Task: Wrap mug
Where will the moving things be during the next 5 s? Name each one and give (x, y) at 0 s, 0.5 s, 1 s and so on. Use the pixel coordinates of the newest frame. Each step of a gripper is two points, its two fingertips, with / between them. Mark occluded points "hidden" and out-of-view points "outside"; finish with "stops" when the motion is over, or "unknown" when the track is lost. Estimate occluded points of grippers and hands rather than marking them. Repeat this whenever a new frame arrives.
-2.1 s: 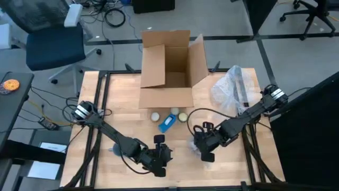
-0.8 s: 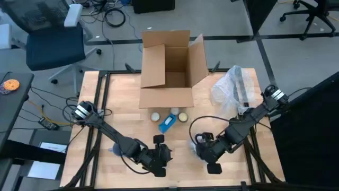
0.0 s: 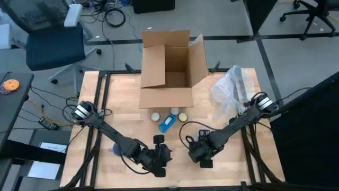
bubble-wrapped red mug: (200, 146) (201, 146) (200, 146) (196, 149) (183, 128) (172, 98) (176, 58) (180, 55) (179, 76) (184, 84) hidden
open cardboard box: (171, 70) (171, 70) (171, 70) (171, 70) (171, 70) (171, 70) (172, 69) (176, 66) (178, 82) (186, 85) (192, 85)
white candle: (155, 117) (155, 117) (155, 117) (155, 117) (155, 117) (155, 117) (155, 117) (155, 117) (153, 126) stops
white candle: (175, 111) (175, 111) (175, 111) (175, 111) hidden hidden (175, 111) (175, 111) (180, 122) (182, 125) (182, 125)
yellow candle: (183, 117) (183, 117) (183, 117) (183, 117) hidden hidden (183, 117) (183, 117) (190, 123) stops
left gripper: (173, 151)/(173, 159) (173, 151)/(173, 159) (173, 151)/(173, 159) (159, 147)/(160, 156) (152, 131)/(154, 138) (146, 115)/(149, 120) (130, 108)/(136, 113) (123, 103)/(129, 108) (136, 98)/(141, 106) (153, 97)/(156, 105) (160, 96)/(162, 103)
right gripper: (198, 141)/(201, 152) (200, 142)/(202, 150) (199, 144)/(201, 150) (194, 145)/(196, 151) (186, 125)/(188, 132) (178, 99)/(179, 105) (175, 65)/(174, 71) (177, 62)/(176, 67) (178, 77)/(178, 83) (182, 82)/(183, 88) (187, 84)/(188, 92)

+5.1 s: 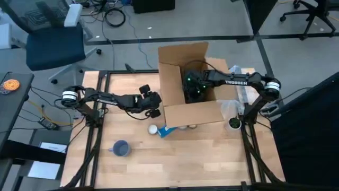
bubble-wrapped red mug: hidden hidden (188, 90) (188, 90) (188, 90) (186, 90) (182, 88) (173, 93) stops
open cardboard box: (193, 85) (191, 83) (190, 81) (190, 81) (190, 82) (187, 81) (181, 76) (168, 79) (165, 80) stops
left gripper: (160, 95)/(163, 103) (153, 111)/(155, 118) (146, 126)/(147, 134) (134, 137)/(133, 146) (123, 137)/(122, 148) (120, 135)/(119, 145) (121, 135)/(120, 145) (121, 135)/(120, 145) (122, 135)/(121, 145) (127, 126)/(129, 134) (130, 124)/(133, 130)
right gripper: (188, 85)/(189, 93) (190, 94)/(191, 103) (191, 103)/(192, 114) (203, 125)/(204, 137) (210, 132)/(211, 139) (204, 121)/(205, 125) (191, 111)/(191, 115) (179, 112)/(178, 118) (204, 107)/(204, 115) (216, 91)/(215, 101) (223, 88)/(221, 98)

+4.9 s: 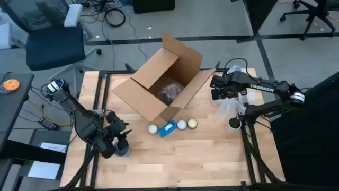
clear bubble wrap sheet: (233, 92) (233, 92) (228, 87) (222, 86) (197, 123) (174, 152) (182, 144) (190, 137) (190, 140) (190, 144) (191, 144)
left gripper: (130, 124)/(132, 130) (132, 124)/(135, 131) (133, 122)/(136, 128) (135, 120)/(138, 126) (142, 125)/(145, 130) (147, 130)/(149, 136) stops
right gripper: (223, 87)/(221, 99) (224, 91)/(222, 95) (221, 87)/(219, 90) (215, 87)/(215, 90) (198, 128)/(198, 130) (183, 158)/(183, 160) (188, 145)/(188, 147) (188, 139)/(189, 141) (181, 150)/(181, 153) (174, 162)/(174, 164) (169, 162)/(169, 164)

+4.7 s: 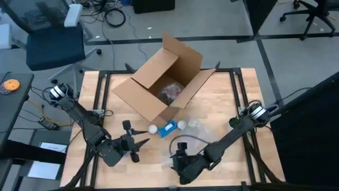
clear bubble wrap sheet: (190, 145) (193, 144) (202, 147) (200, 154) (198, 149) (198, 153) (203, 166) (204, 163) (201, 161) (194, 157) (193, 157)
left gripper: (148, 132)/(150, 138) (148, 132)/(150, 138) (154, 137)/(155, 144) (173, 153)/(172, 161) (186, 156)/(185, 164) (178, 147)/(178, 154) (168, 147)/(170, 153) (173, 154)/(174, 161) (186, 157)/(184, 164) (174, 149)/(174, 151) (168, 145)/(169, 147)
right gripper: (171, 166)/(171, 168) (168, 159)/(168, 161) (169, 154)/(169, 156) (180, 152)/(180, 154) (188, 151)/(189, 153) (192, 156)/(192, 158) (198, 162)/(198, 164) (197, 161)/(197, 163) (195, 162)/(195, 164) (202, 170)/(202, 172) (210, 170)/(210, 174)

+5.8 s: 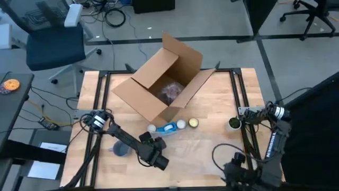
blue mug: (121, 149) (121, 149) (121, 149) (121, 149) hidden hidden (155, 154) (171, 154) (186, 153) (190, 152) (190, 152)
left gripper: (158, 138)/(160, 140) (147, 142)/(151, 144) (136, 146)/(141, 149) (125, 149)/(131, 153) (125, 149)/(130, 152) (125, 149)/(128, 152) (141, 152)/(142, 154) (168, 153)/(168, 156) (184, 152)/(184, 155) (188, 152)/(188, 155) (188, 152)/(188, 155)
right gripper: (223, 170)/(221, 178) (213, 170)/(212, 179) (203, 169)/(202, 180) (193, 168)/(192, 181) (191, 168)/(191, 180) (190, 168)/(190, 180) (189, 166)/(189, 178) (199, 165)/(197, 176) (208, 164)/(206, 172) (209, 161)/(207, 169) (208, 159)/(206, 167)

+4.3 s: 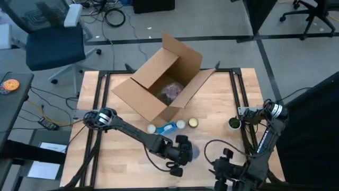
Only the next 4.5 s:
left gripper: (189, 152)/(188, 154) (188, 152)/(188, 155) (188, 152)/(188, 155) (189, 151)/(187, 157) (187, 151)/(185, 159) (174, 145)/(173, 153) (160, 139)/(161, 147) (155, 142)/(156, 150) (151, 149)/(153, 156) (148, 155)/(150, 162)
right gripper: (210, 162)/(208, 170) (208, 160)/(206, 167) (208, 159)/(206, 167) (207, 159)/(205, 166) (208, 158)/(206, 165) (213, 156)/(211, 163) (219, 154)/(217, 161) (220, 152)/(219, 160) (221, 150)/(221, 159) (221, 149)/(222, 159)

